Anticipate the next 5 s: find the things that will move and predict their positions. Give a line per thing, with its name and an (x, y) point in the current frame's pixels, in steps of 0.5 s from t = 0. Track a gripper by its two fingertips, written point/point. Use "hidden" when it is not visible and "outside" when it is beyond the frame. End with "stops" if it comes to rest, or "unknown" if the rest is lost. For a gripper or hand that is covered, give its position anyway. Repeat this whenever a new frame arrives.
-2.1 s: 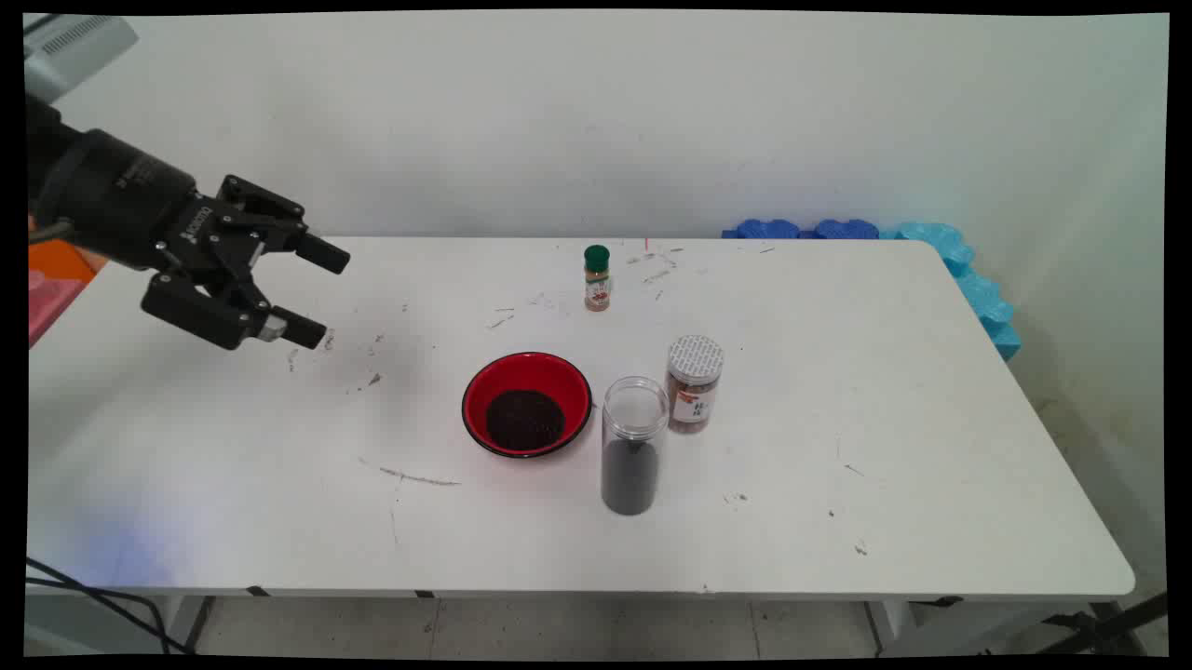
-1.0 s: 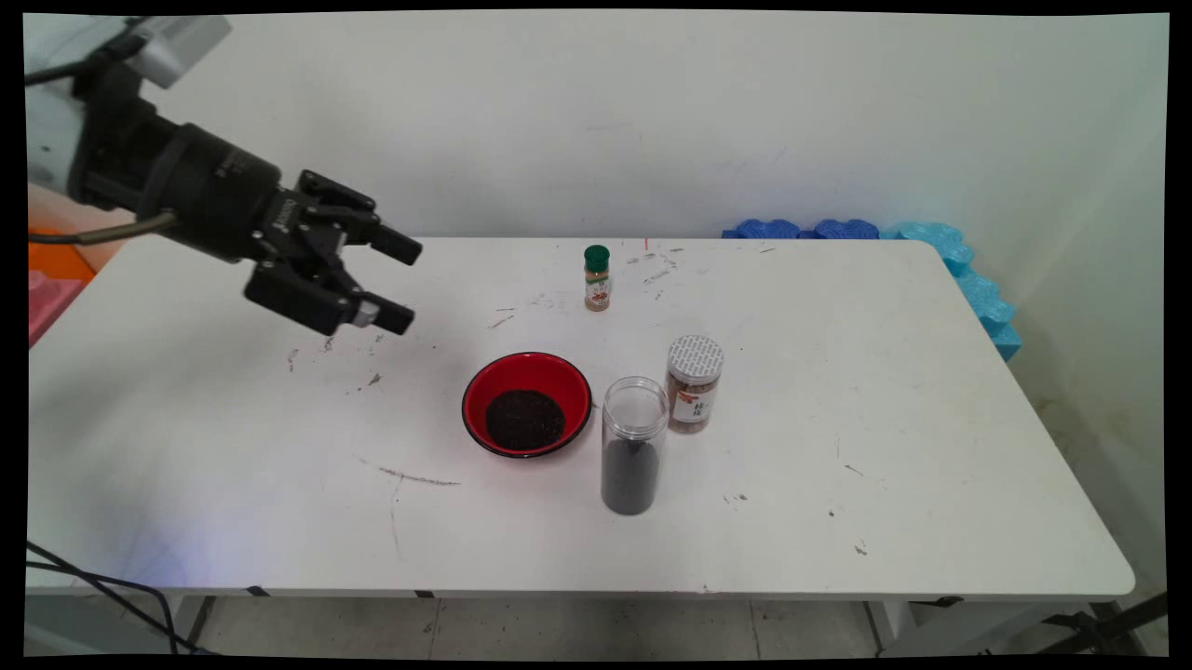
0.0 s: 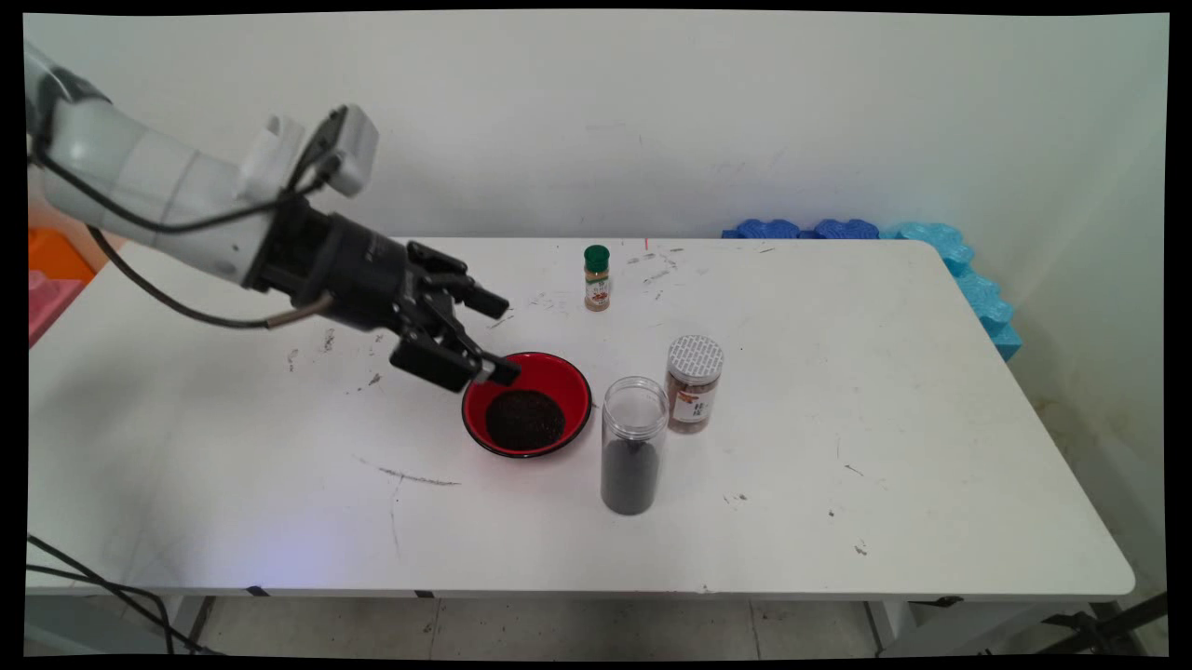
clear jar of black grains: (631, 445) (631, 445) (631, 445) (632, 445) (635, 445) (639, 445) (640, 446) (642, 444) (622, 424) (588, 392) (553, 360)
black two-finger gripper: (505, 309)/(516, 376) (528, 361)/(544, 429) (562, 390)/(579, 463) (598, 399)/(616, 470) (620, 404)/(637, 480) (631, 404)/(647, 478) (641, 410)/(656, 465) (643, 409)/(657, 458) (623, 390)/(636, 439) (591, 358)/(600, 408) (558, 325)/(563, 377)

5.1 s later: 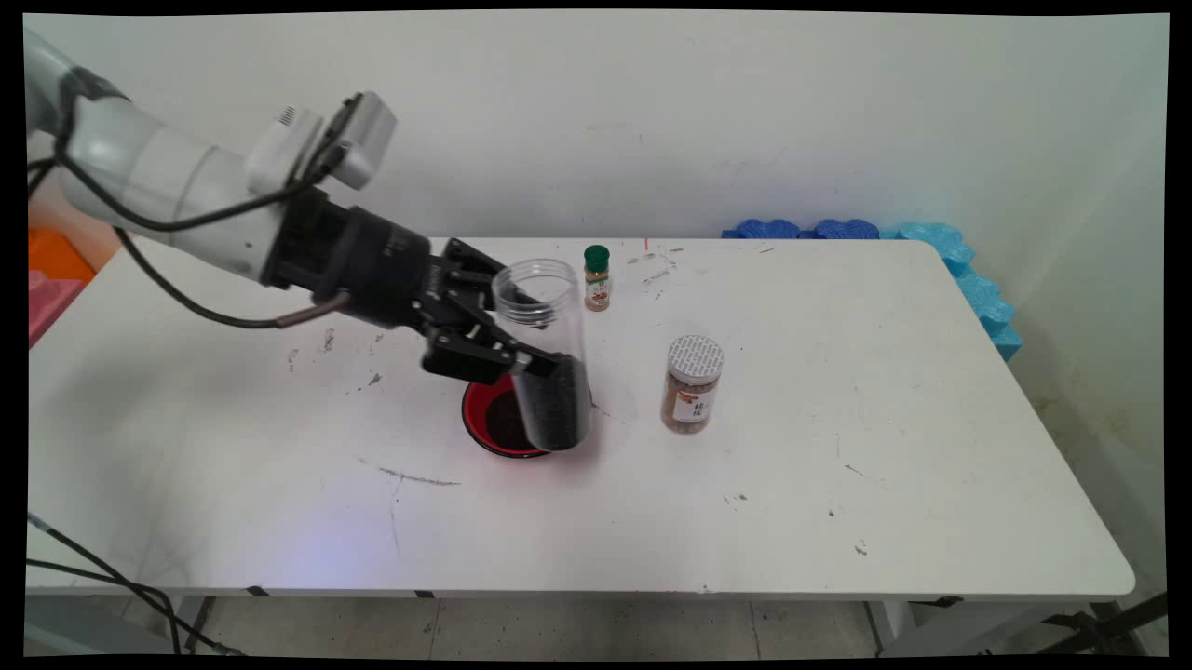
clear jar of black grains: (544, 352) (508, 353) (496, 355) (496, 361) (503, 367) (509, 374) (515, 384) (525, 392) (540, 395) (552, 395) (563, 390)
black two-finger gripper: (549, 316)/(553, 369) (512, 317)/(513, 366) (502, 320)/(504, 363) (502, 327)/(508, 361) (503, 334)/(516, 353) (503, 346)/(521, 346) (503, 359)/(527, 347) (505, 370)/(535, 348) (512, 380)/(548, 346) (517, 387)/(556, 341) (521, 390)/(563, 335)

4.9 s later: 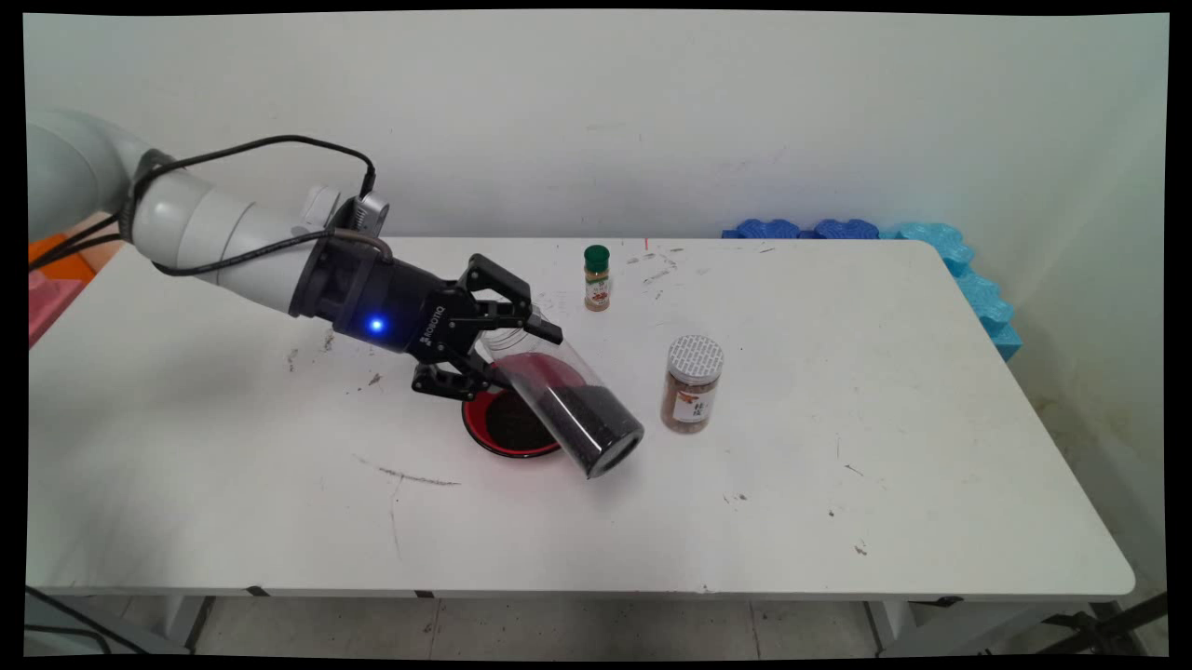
clear jar of black grains: (561, 391) (568, 389) (574, 383) (584, 374) (594, 365) (601, 353) (599, 341) (598, 333) (601, 324) (602, 317) (603, 312)
black two-finger gripper: (520, 389)/(563, 337) (524, 391)/(565, 331) (527, 393)/(568, 331) (543, 390)/(575, 326) (558, 386)/(582, 320) (570, 378)/(586, 309) (570, 369)/(583, 302) (570, 363)/(581, 296) (573, 357)/(581, 290) stops

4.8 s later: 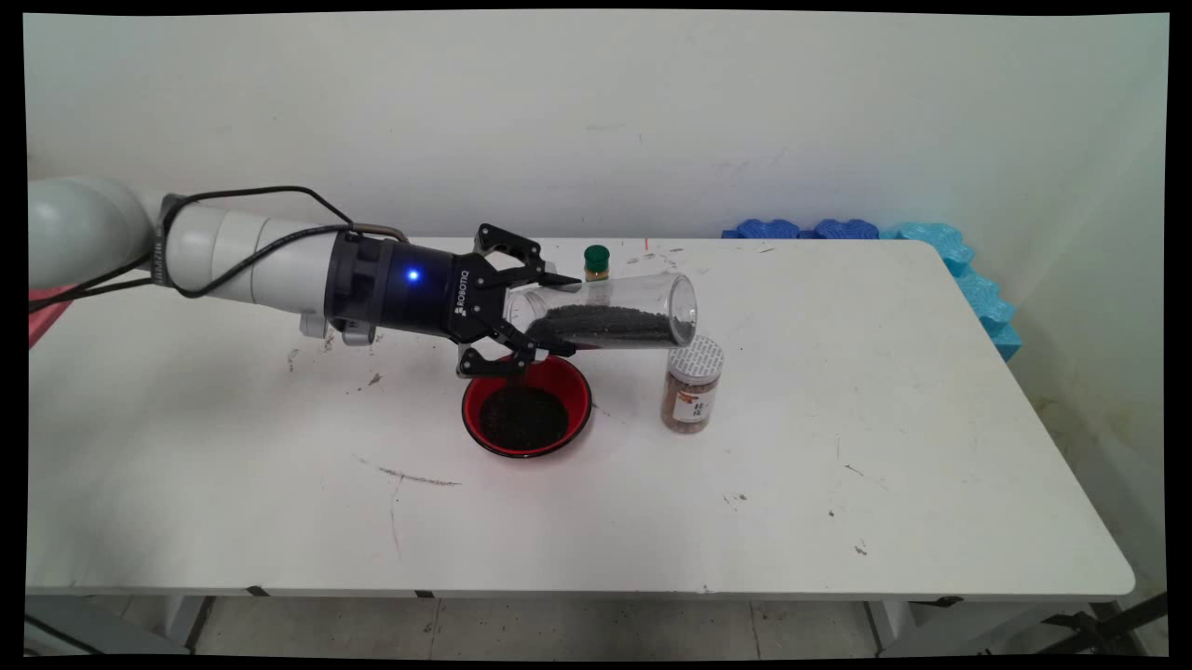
clear jar of black grains: (603, 313) (602, 312) (600, 311) (594, 317) (589, 328) (583, 341) (576, 343) (569, 344) (566, 340) (570, 329) (575, 318)
black two-finger gripper: (575, 350)/(581, 281) (574, 348)/(580, 280) (572, 346)/(579, 279) (568, 346)/(579, 279) (562, 348)/(577, 284) (554, 350)/(575, 289) (545, 346)/(569, 291) (537, 341)/(565, 294) (535, 330)/(566, 296) (544, 311)/(574, 289) (552, 293)/(582, 282)

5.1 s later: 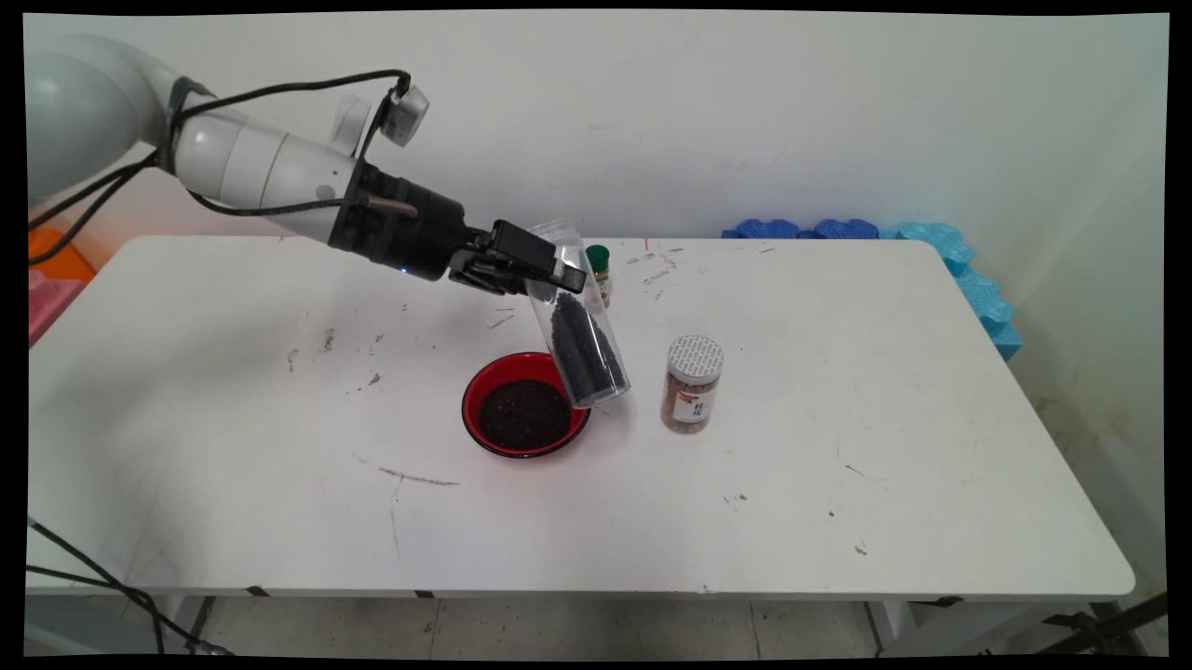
clear jar of black grains: (575, 316) (574, 309) (575, 300) (575, 296) (575, 293) (574, 283) (577, 270) (583, 261) (593, 274) (596, 288) (598, 295)
black two-finger gripper: (553, 290)/(583, 281) (561, 279)/(586, 283) (569, 268)/(589, 286) (575, 261)/(589, 292) (575, 258)/(587, 298) (574, 248)/(585, 289) (577, 237)/(589, 275) (583, 232)/(597, 265) (594, 247)/(608, 277) (598, 262)/(611, 288) (601, 269)/(613, 295)

